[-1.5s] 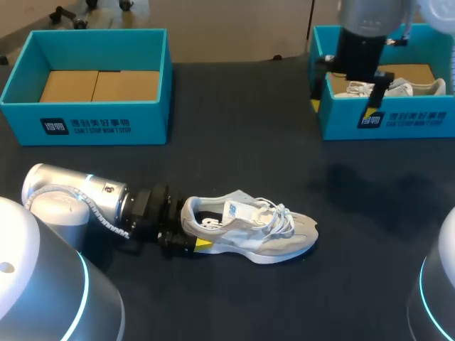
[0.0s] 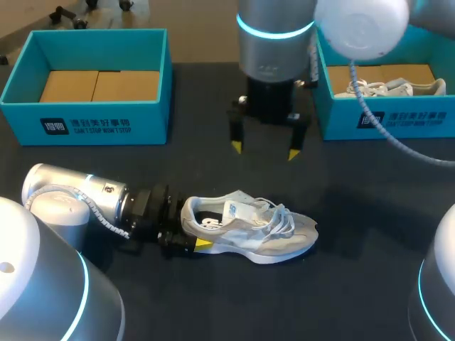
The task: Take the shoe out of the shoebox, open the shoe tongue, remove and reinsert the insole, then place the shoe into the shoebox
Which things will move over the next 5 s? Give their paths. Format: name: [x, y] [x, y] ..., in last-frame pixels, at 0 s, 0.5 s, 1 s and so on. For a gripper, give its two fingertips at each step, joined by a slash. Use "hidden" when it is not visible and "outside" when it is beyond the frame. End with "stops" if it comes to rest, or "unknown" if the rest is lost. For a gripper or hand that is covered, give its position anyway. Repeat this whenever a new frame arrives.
robot's right gripper: [244, 150]/[287, 156] [233, 158]/[276, 164] [220, 168]/[264, 175] [206, 193]/[249, 196] [197, 201]/[240, 201] [201, 203]/[242, 200] [206, 207]/[246, 200] [215, 209]/[254, 200] [220, 211]/[258, 203] [230, 215]/[268, 208] [237, 209]/[276, 204]

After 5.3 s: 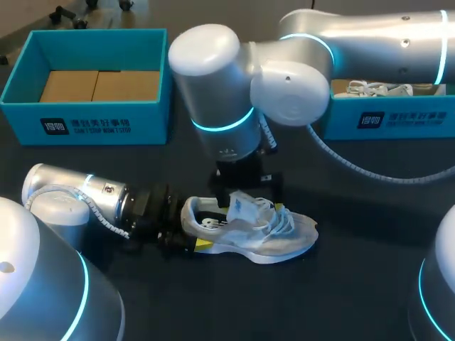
robot's right gripper: [235, 212]/[274, 209] [241, 212]/[264, 211] [243, 213]/[259, 214] [247, 212]/[254, 213] [254, 204]/[255, 204] [276, 205]/[277, 206] [291, 210]/[292, 210] [297, 218]/[298, 219] [284, 205]/[305, 220] [258, 176]/[298, 192] [234, 162]/[267, 162]

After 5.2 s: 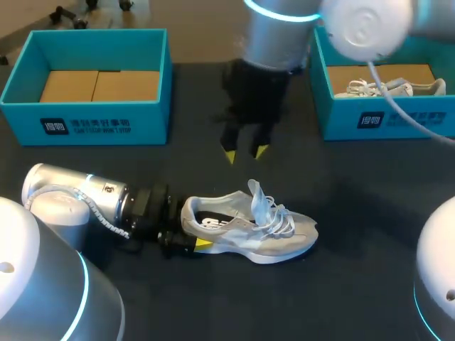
robot's right gripper: [231, 161]/[251, 157] [235, 161]/[235, 161] [227, 164]/[227, 164] [217, 183]/[217, 183] [222, 186]/[222, 186] [216, 201]/[216, 201] [216, 195]/[216, 195] [217, 190]/[217, 190] [220, 188]/[220, 188] [224, 193]/[224, 193] [228, 191]/[228, 191]

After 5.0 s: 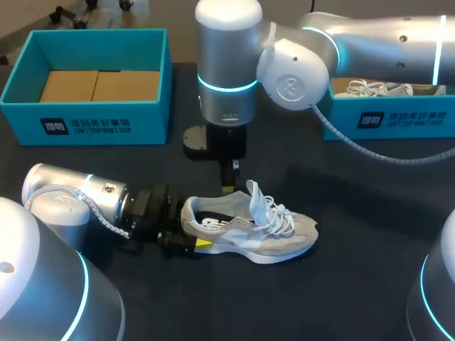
robot's right gripper: [228, 191]/[228, 191] [229, 206]/[229, 206] [229, 211]/[229, 211] [228, 198]/[228, 198] [225, 193]/[225, 193] [222, 196]/[222, 196] [219, 206]/[219, 206] [217, 214]/[217, 214] [211, 216]/[211, 216] [214, 218]/[214, 218] [224, 217]/[224, 217]

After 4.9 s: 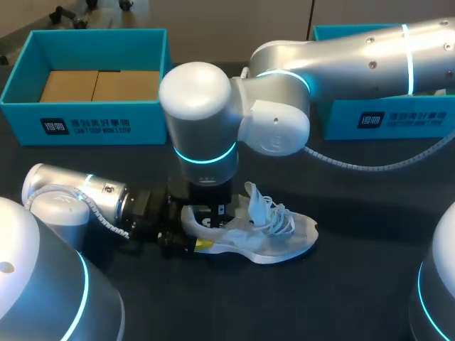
robot's right gripper: [221, 218]/[221, 218] [232, 217]/[232, 217] [241, 218]/[241, 216] [244, 226]/[245, 216] [245, 232]/[246, 220] [241, 235]/[243, 223] [241, 232]/[241, 228] [239, 236]/[239, 235] [235, 232]/[235, 231] [238, 225]/[238, 225] [243, 221]/[243, 221]

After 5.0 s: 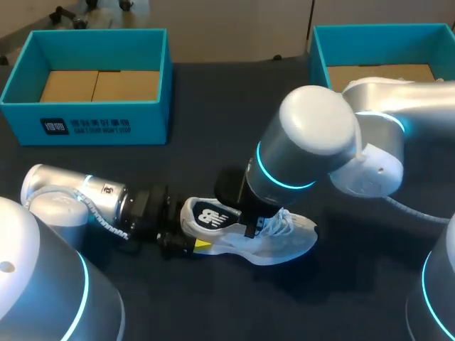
black insole with white logo: [242, 227] [243, 222] [245, 220] [243, 217] [241, 218] stops
robot's right gripper: [243, 221]/[243, 221] [247, 215]/[247, 215] [250, 214]/[250, 214] [248, 211]/[248, 210] [243, 214]/[242, 205] [242, 213]/[240, 197] [236, 197]/[234, 183] [222, 192]/[219, 179] [221, 191]/[215, 176] [222, 190]/[216, 177] [216, 192]/[212, 185]

